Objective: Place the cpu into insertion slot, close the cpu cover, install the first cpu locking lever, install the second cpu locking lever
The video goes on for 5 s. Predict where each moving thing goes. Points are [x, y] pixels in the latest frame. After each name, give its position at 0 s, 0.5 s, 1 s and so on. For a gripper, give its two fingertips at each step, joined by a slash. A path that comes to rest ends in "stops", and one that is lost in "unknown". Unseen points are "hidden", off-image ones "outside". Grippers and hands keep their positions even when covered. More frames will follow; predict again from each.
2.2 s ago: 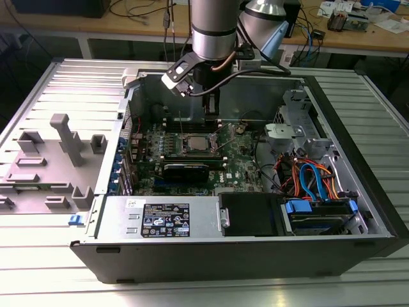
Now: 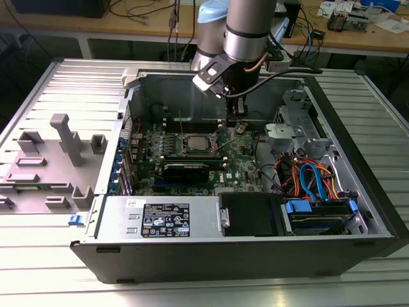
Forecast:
gripper: [232, 126]/[232, 126] [240, 126]/[240, 126] [241, 128]/[240, 128] [240, 131]/[240, 131] [239, 132]/[239, 131] [238, 132]/[238, 131] [237, 132]/[237, 131] [236, 131]/[236, 131] [234, 131]/[234, 131] stops

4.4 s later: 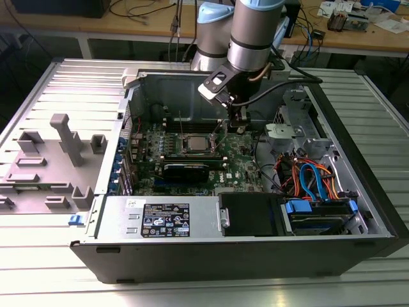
metal CPU cover: [219, 135] [219, 135] [219, 135] [218, 135] [217, 134] [216, 134] [214, 134] [213, 134] [210, 135] [206, 138] [202, 141]
gripper: [231, 131]/[231, 131] [231, 131]/[231, 131] [231, 131]/[231, 131] [229, 131]/[229, 131] [227, 131]/[227, 131] [226, 131]/[225, 131] [224, 131]/[224, 131] [221, 131]/[221, 131] [220, 131]/[220, 131] stops

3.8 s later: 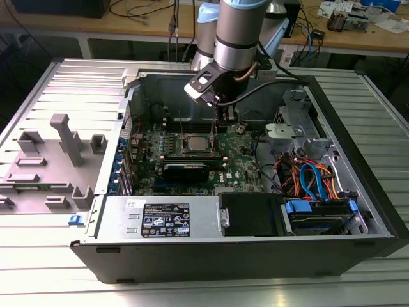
metal CPU cover: [212, 134] [208, 137] [203, 140] [199, 143] stops
CPU locking lever: [213, 141] [213, 141] [212, 141] [212, 141] [212, 141] [211, 141] [210, 141] [209, 142] [207, 142] [204, 143] [202, 144]
gripper: [220, 131]/[220, 131] [219, 131]/[219, 131] [217, 131]/[217, 131] [217, 131]/[217, 131] [217, 131]/[217, 131] [217, 131]/[216, 131] [213, 131]/[213, 131] [209, 131]/[209, 131] [204, 132]/[204, 132] [200, 134]/[200, 134] [195, 135]/[195, 135]

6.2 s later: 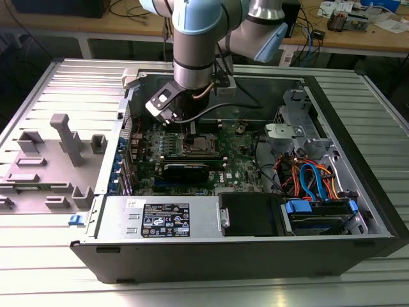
gripper: [189, 143]/[189, 142] [197, 142]/[197, 142] [199, 142]/[199, 142] [199, 142]/[199, 142] [199, 142]/[199, 142] [200, 142]/[200, 142] [200, 142]/[200, 141] [200, 140]/[200, 140] stops

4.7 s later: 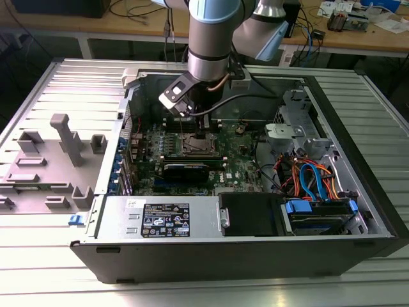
gripper: [200, 137]/[200, 137] [200, 136]/[200, 136] [200, 135]/[200, 135] [200, 133]/[200, 133] [200, 132]/[200, 131] [201, 130]/[201, 130] [201, 129]/[201, 129] [201, 125]/[201, 125] [201, 120]/[201, 120] stops

